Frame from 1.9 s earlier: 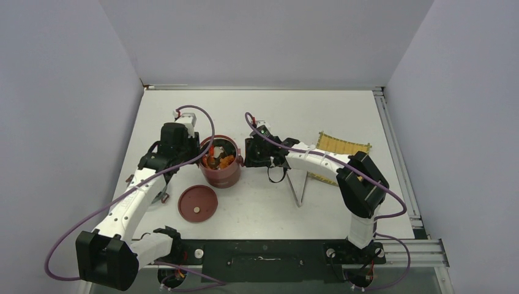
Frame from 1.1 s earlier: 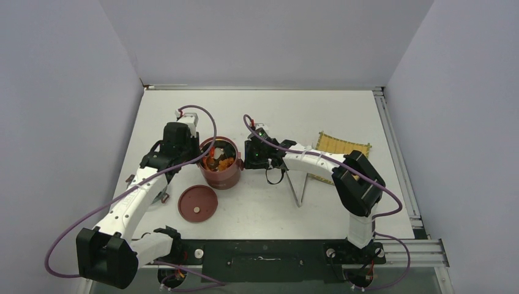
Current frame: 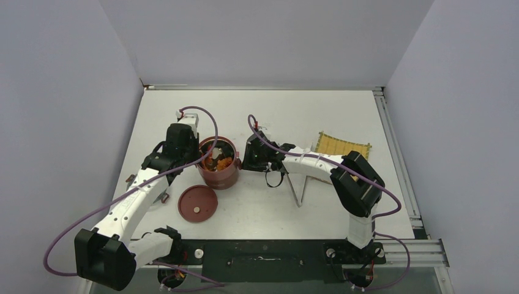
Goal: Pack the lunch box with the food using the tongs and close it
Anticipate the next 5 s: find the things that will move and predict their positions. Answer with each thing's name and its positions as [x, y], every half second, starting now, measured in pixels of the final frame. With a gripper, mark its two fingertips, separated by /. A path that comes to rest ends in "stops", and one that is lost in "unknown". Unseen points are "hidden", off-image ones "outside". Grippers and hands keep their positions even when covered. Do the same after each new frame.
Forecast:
robot's right gripper: [240, 167]/[243, 167] [239, 167]/[242, 168] [238, 168]/[241, 168] [240, 166]/[243, 167] [252, 161]/[257, 161] [246, 166]/[252, 163] [237, 172]/[242, 167] [237, 169]/[243, 165] [238, 167]/[244, 164] [245, 165]/[250, 163] [242, 162]/[246, 161]

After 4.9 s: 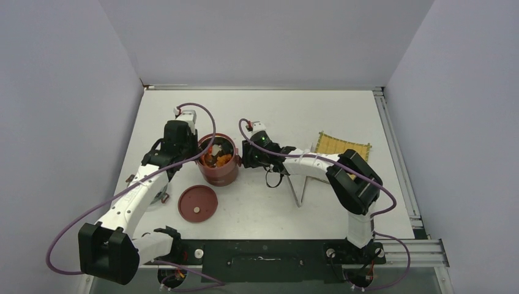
red lunch box with food: [219, 160] [220, 159] [220, 159] [220, 158] [220, 158] [220, 158] [219, 157] [219, 156] [220, 156] [222, 155] [231, 153]
robot's left gripper: [195, 149]/[197, 149] [196, 149]/[198, 149] [196, 149]/[199, 149] [197, 148]/[200, 148] [197, 148]/[200, 148] [197, 148]/[200, 148] [195, 149]/[198, 149] [196, 148]/[199, 148] [196, 148]/[199, 148] [197, 148]/[200, 148] [210, 147]/[215, 146]
robot's right gripper: [241, 160]/[245, 159] [240, 166]/[245, 165] [239, 166]/[243, 166] [238, 166]/[242, 166] [238, 166]/[240, 166] [237, 166]/[239, 166] [240, 160]/[242, 160] [242, 157]/[245, 157] [242, 161]/[245, 161] [240, 159]/[242, 160] [263, 144]/[271, 145]

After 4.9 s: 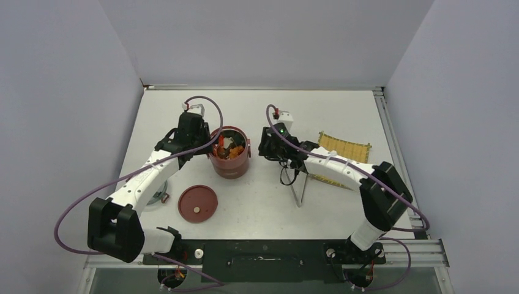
red lunch box with food: [230, 153] [245, 153] [243, 155] stops
robot's left gripper: [208, 147]/[212, 146] [222, 155]/[235, 153] [211, 161]/[231, 159] [208, 170]/[223, 166] [211, 165]/[225, 161] [207, 168]/[221, 163] [200, 175]/[213, 169] [200, 172]/[213, 166] [197, 173]/[210, 166] [204, 178]/[217, 173] [208, 176]/[220, 172]
robot's right gripper: [259, 147]/[267, 148] [263, 135]/[276, 134] [256, 141]/[265, 140] [257, 141]/[264, 140] [256, 142]/[262, 141] [254, 144]/[261, 143] stops

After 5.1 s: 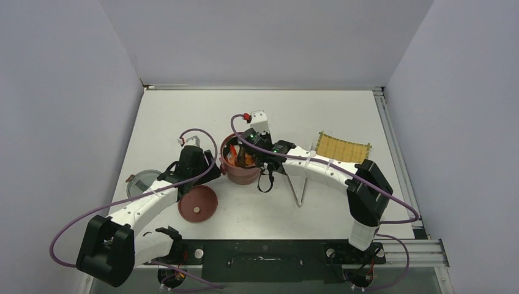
red lunch box with food: [241, 158] [242, 158] [242, 158] [243, 158] [245, 157] [247, 155] [248, 153] [251, 151] stops
robot's left gripper: [209, 175]/[220, 171] [211, 173]/[221, 169] [215, 172]/[222, 169] [219, 174]/[225, 172] [221, 173]/[226, 171] [224, 171]/[229, 168] [225, 169]/[230, 167] [228, 166]/[233, 164] [225, 164]/[232, 161] [205, 150]/[219, 146] [200, 179]/[215, 175]
robot's right gripper: [257, 146]/[259, 146] [258, 147]/[261, 146] [258, 147]/[261, 146] [258, 147]/[261, 146] [259, 146]/[262, 146] [262, 145]/[265, 145] [263, 145]/[266, 144] [265, 143]/[268, 142] [269, 143]/[271, 142] [268, 142]/[271, 142] [263, 145]/[276, 143]

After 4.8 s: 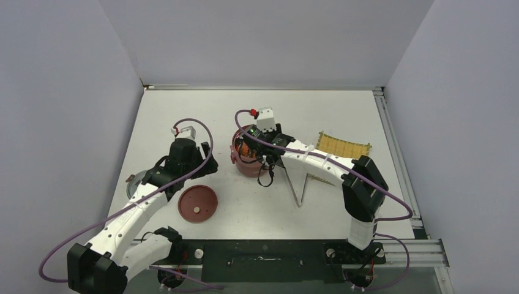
round dark red lid: [198, 203] [198, 203] [198, 203] [212, 199] [216, 198] [217, 198] [217, 198] [216, 193] [217, 187] [212, 164] [235, 144]
robot's left gripper: [201, 168]/[216, 164] [206, 192]/[220, 189] [212, 198]/[223, 196] [225, 197]/[232, 196] [243, 194]/[251, 194] [200, 193]/[211, 188] [196, 202]/[202, 197] [197, 202]/[200, 200] [201, 197]/[201, 197] [186, 169]/[186, 169] [216, 145]/[216, 145]
robot's right gripper: [264, 145]/[274, 143] [261, 141]/[279, 138] [266, 140]/[286, 138] [268, 141]/[288, 140] [274, 154]/[293, 154] [269, 169]/[287, 168] [270, 167]/[288, 166] [272, 167]/[290, 167] [274, 165]/[293, 165] [278, 163]/[297, 163] [277, 144]/[298, 144]

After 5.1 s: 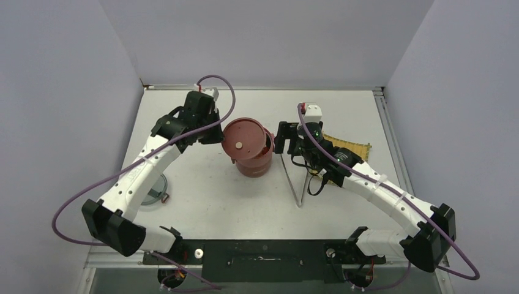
robot's left gripper: [223, 138]/[223, 138] [230, 140]/[230, 140] [235, 138]/[235, 138] [236, 137]/[236, 137] [234, 136]/[234, 136] [231, 135]/[236, 136] [231, 133]/[239, 135] stops
robot's right gripper: [275, 139]/[297, 139] [277, 139]/[297, 139] [277, 139]/[298, 139] [278, 141]/[298, 141] [277, 142]/[297, 142] [276, 143]/[297, 143] [270, 137]/[289, 136] [264, 135]/[283, 134] [265, 135]/[284, 136] [265, 137]/[282, 140] [266, 140]/[281, 143]

